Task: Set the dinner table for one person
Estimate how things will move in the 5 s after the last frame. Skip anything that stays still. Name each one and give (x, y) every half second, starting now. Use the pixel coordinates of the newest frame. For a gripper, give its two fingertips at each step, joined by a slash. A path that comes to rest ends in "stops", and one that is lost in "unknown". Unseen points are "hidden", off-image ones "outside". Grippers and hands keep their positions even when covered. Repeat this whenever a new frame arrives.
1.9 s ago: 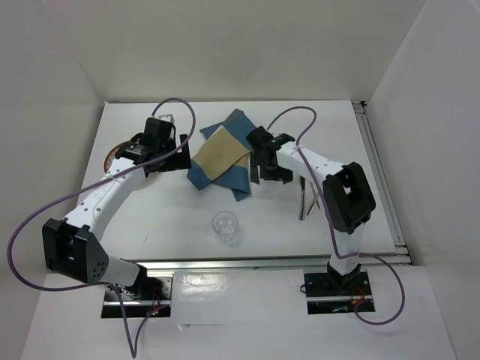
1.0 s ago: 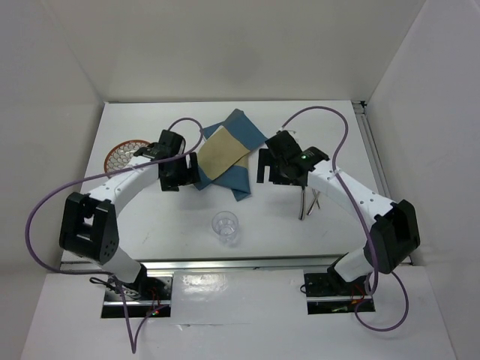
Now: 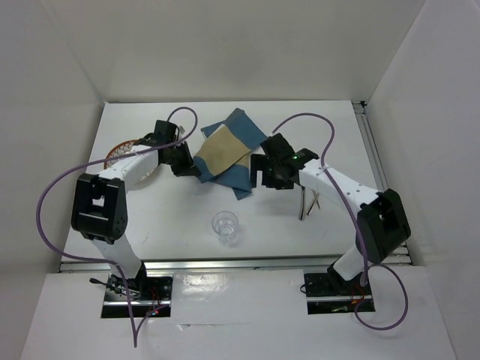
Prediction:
blue and tan checked placemat: (229, 151) (238, 151) (243, 155) (248, 153) (250, 151) (250, 148) (251, 145) (251, 144) (250, 144) (244, 146) (231, 153)
robot's left gripper: (199, 173)/(199, 173) (226, 136)/(226, 136) (268, 142)/(268, 142) (213, 148)/(223, 144) (207, 187)/(217, 182) (217, 202)/(229, 196) (230, 201)/(241, 196) (241, 196)/(250, 192) (244, 194)/(244, 194) (197, 183)/(197, 183) (167, 179)/(170, 177)
robot's right gripper: (252, 186)/(276, 187) (245, 181)/(267, 183) (280, 159)/(302, 166) (282, 175)/(300, 183) (256, 201)/(274, 197) (256, 194)/(270, 188) (266, 184)/(266, 184) (262, 187)/(262, 187) (260, 187)/(260, 187) (269, 180)/(269, 180) (274, 185)/(287, 183)

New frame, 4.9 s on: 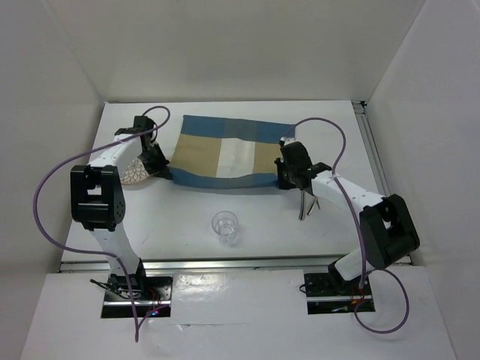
blue and tan checked placemat: (231, 152) (233, 158) (233, 158) (233, 153) (234, 147) (238, 151) (237, 144) (233, 141) (232, 159) (234, 168) (233, 169)
robot's left gripper: (168, 177)/(168, 177) (159, 199)/(172, 191) (167, 197)/(178, 189) (176, 188)/(176, 188) (171, 162)/(171, 162) (171, 194)/(183, 186) (179, 181)/(179, 181) (165, 147)/(165, 147) (168, 200)/(168, 200) stops
robot's right gripper: (278, 183)/(281, 183) (281, 189)/(294, 195) (277, 195)/(287, 207) (281, 192)/(281, 192) (286, 156)/(286, 156) (287, 174)/(287, 174) (286, 174)/(286, 174) (286, 152)/(286, 152) (288, 197)/(288, 197) (286, 206)/(286, 206) (285, 205)/(285, 205)

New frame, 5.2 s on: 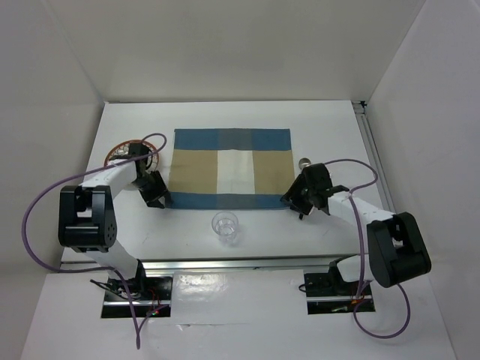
patterned plate with brown rim: (131, 162) (131, 162) (131, 162) (135, 159) (142, 151) (179, 148) (224, 150) (231, 158) (234, 161) stops
clear drinking glass: (226, 227) (226, 227) (226, 227) (226, 227) (226, 227) (226, 227) (226, 227) (226, 227) (226, 227) (226, 225) (234, 201)
robot's left gripper: (163, 207)/(171, 202) (156, 178)/(158, 178) (123, 191)/(137, 172) (133, 189)/(138, 179) (133, 170)/(133, 170) (158, 149)/(158, 149) (205, 163)/(205, 163) (213, 165)/(213, 165) (206, 177)/(221, 169) (172, 147)/(190, 139) (159, 154)/(176, 146)
robot's right gripper: (282, 199)/(291, 207) (287, 176)/(303, 188) (277, 169)/(294, 179) (277, 170)/(295, 179) (278, 172)/(296, 181) (278, 174)/(296, 183) (284, 178)/(303, 187) (285, 177)/(304, 185) (256, 189)/(277, 191) (230, 222)/(247, 217) (238, 195)/(238, 195)

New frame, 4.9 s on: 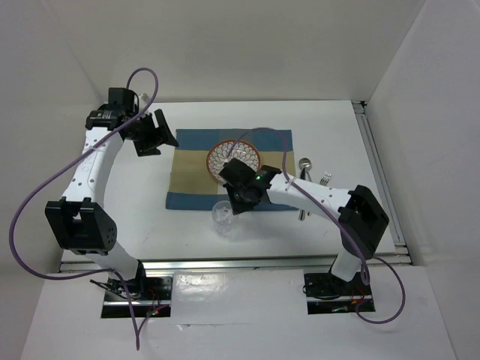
clear drinking glass: (225, 218) (273, 127) (277, 133) stops
silver table knife: (302, 193) (302, 193) (302, 193) (302, 193) (302, 193) (302, 193) (302, 193) (296, 189) (286, 184) (277, 181) (275, 182)
robot's left gripper: (160, 152)/(177, 144) (159, 162)/(176, 154) (163, 168)/(180, 160) (161, 170)/(179, 163) (158, 168)/(177, 161) (162, 172)/(180, 165) stops
robot's right gripper: (236, 211)/(236, 211) (284, 128)/(285, 128) (287, 135)/(288, 135) (284, 129)/(300, 134) (308, 182)/(320, 186) (299, 195)/(310, 197) (302, 193)/(303, 193) (303, 174)/(305, 174) (286, 174)/(288, 174) (276, 182)/(278, 182) (270, 174)/(280, 174)

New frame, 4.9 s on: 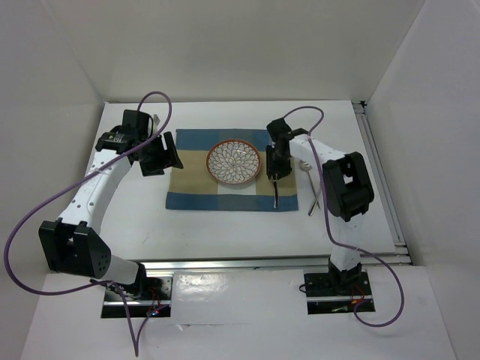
silver fork: (319, 193) (319, 193) (319, 193) (319, 193) (319, 187) (271, 169) (217, 174) (189, 178) stops
robot's left gripper: (164, 172)/(182, 166) (164, 172)/(182, 166) (164, 174)/(182, 168) (164, 176)/(182, 169) (164, 177)/(182, 170) (162, 159)/(180, 152) (153, 159)/(170, 149) (146, 161)/(162, 150) (149, 162)/(166, 152) (143, 158)/(161, 148) (143, 159)/(162, 149)
robot's right gripper: (269, 178)/(277, 178) (304, 165)/(315, 168) (315, 187)/(323, 191) (318, 186)/(324, 188) (321, 189)/(322, 189) (270, 152)/(271, 152) (188, 168)/(189, 168) (190, 169)/(191, 169) (184, 161)/(194, 163) (276, 150)/(294, 155) (306, 184)/(321, 186)

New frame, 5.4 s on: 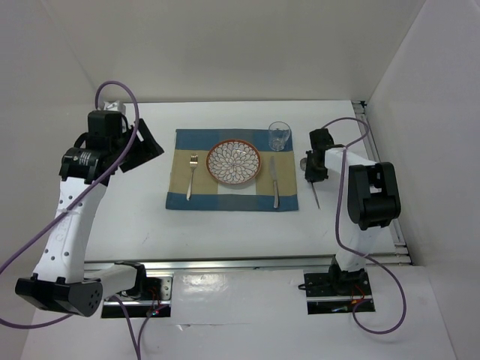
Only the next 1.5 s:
silver spoon: (311, 181) (305, 175) (284, 179) (283, 181)
robot's right gripper: (310, 180)/(313, 181) (303, 171)/(303, 171) (283, 177)/(283, 177) (276, 173)/(291, 174)

